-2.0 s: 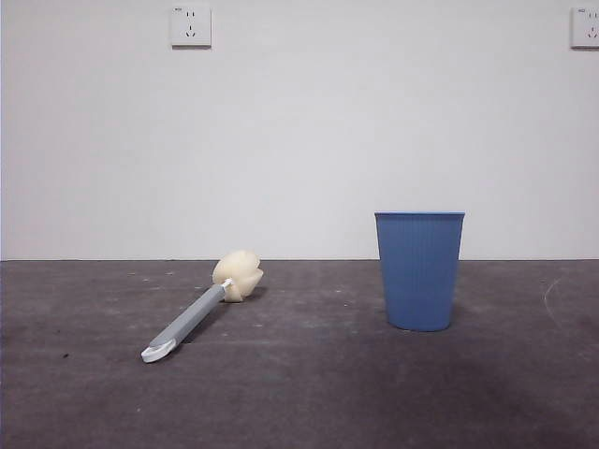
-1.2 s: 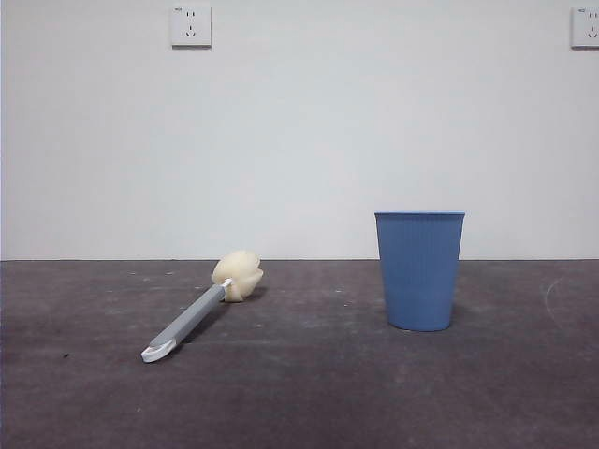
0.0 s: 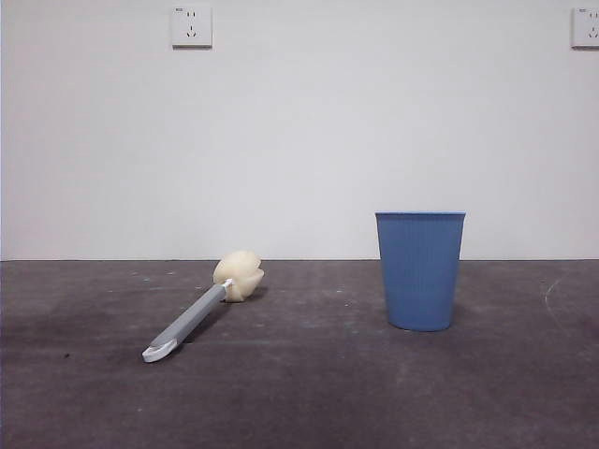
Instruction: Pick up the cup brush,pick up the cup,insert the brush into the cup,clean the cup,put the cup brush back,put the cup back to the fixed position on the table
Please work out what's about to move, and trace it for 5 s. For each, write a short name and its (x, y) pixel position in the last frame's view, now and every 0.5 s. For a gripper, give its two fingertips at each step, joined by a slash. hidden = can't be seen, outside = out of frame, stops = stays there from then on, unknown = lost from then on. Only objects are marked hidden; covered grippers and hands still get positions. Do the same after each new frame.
cup brush with grey handle and cream sponge: (204, 305) (204, 305) (204, 305) (204, 305) (213, 305) (217, 249) (209, 118) (162, 32) (140, 13) stops
left gripper: outside (110, 202)/(197, 192) (119, 299)/(211, 305) (123, 330)/(220, 340) (161, 336)/(198, 342) (160, 278)/(184, 282) (139, 141)/(164, 143) (78, 42)/(102, 46) (47, 17)/(71, 22) stops
right gripper: outside outside outside outside outside outside (490, 101)/(563, 174) (458, 187)/(535, 236) (411, 271)/(487, 293) (383, 299)/(454, 311) (382, 282)/(440, 292)

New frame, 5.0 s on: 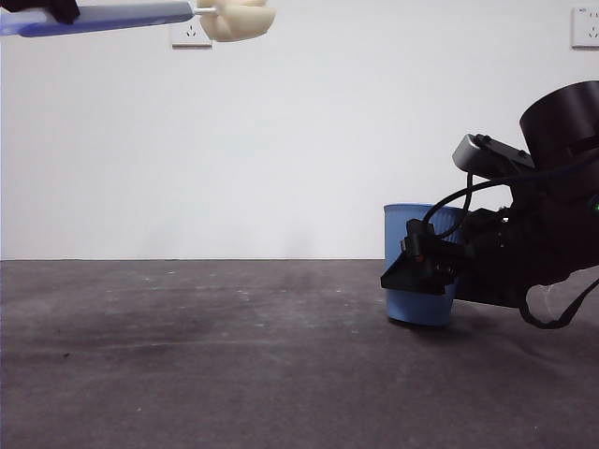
cup brush with grey handle and cream sponge: (143, 15) (133, 38) (143, 76) (197, 135) (275, 161) (288, 188) (208, 179) (286, 191) (222, 191) (130, 165) (136, 190)
blue ribbed plastic cup: (423, 263) (427, 245) (514, 168) (523, 164) (474, 169) (437, 195) (435, 193) (427, 190) (426, 185) (425, 179) (435, 72)
left gripper: (47, 18)/(70, 22) (7, 43)/(26, 46) outside (37, 138)/(49, 133) (129, 168)/(141, 163) (156, 182)/(169, 177) (17, 170)/(31, 163) (147, 183)/(160, 176) (65, 202)/(79, 195) outside (65, 211)/(87, 215)
right gripper: (382, 283)/(440, 293) (388, 273)/(450, 282) (507, 223)/(553, 201) (558, 222)/(572, 191) (509, 228)/(511, 189) (478, 251)/(476, 207) (472, 250)/(470, 206) (465, 251)/(464, 206) (455, 248)/(457, 203) (443, 244)/(458, 205) (405, 116)/(486, 104)

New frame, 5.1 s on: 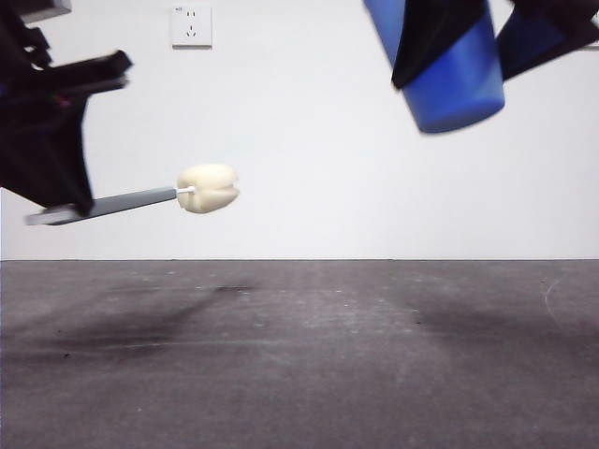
cup brush with grey handle and cream sponge: (140, 197) (170, 271) (165, 301) stops
blue ribbed plastic cup: (438, 47) (463, 0) (473, 2) (467, 2) (428, 100) (403, 216) (412, 260) (415, 268) stops
left gripper: (65, 211)/(87, 215) (110, 293)/(135, 298) (108, 328)/(132, 332) (105, 312)/(147, 310) (64, 200)/(111, 188) (17, 120)/(54, 99) (0, 131)/(26, 109) (0, 131)/(26, 109) (0, 131)/(27, 108) (2, 126)/(34, 101) (6, 123)/(39, 92)
right gripper: (396, 85)/(492, 80) (412, 2)/(513, 21) (416, 11)/(521, 30) (410, 12)/(515, 32) (383, 125)/(468, 134) (368, 251)/(434, 251) (378, 297)/(442, 296) (384, 317)/(454, 313) (414, 293)/(510, 298) (475, 127)/(583, 205) outside

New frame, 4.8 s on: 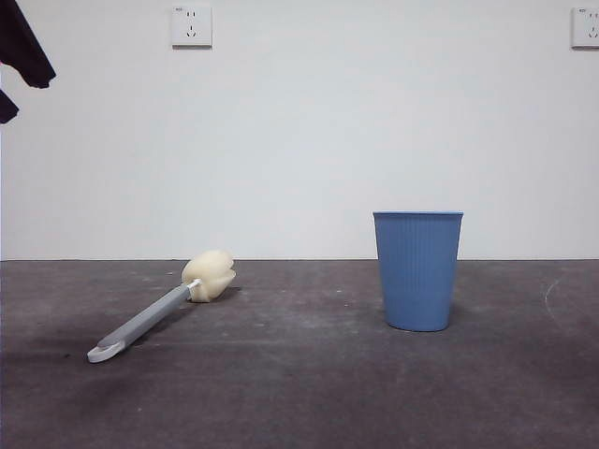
left gripper: (11, 117)/(48, 83) (0, 131)/(29, 103) (0, 131)/(29, 103) outside outside outside outside outside outside outside outside

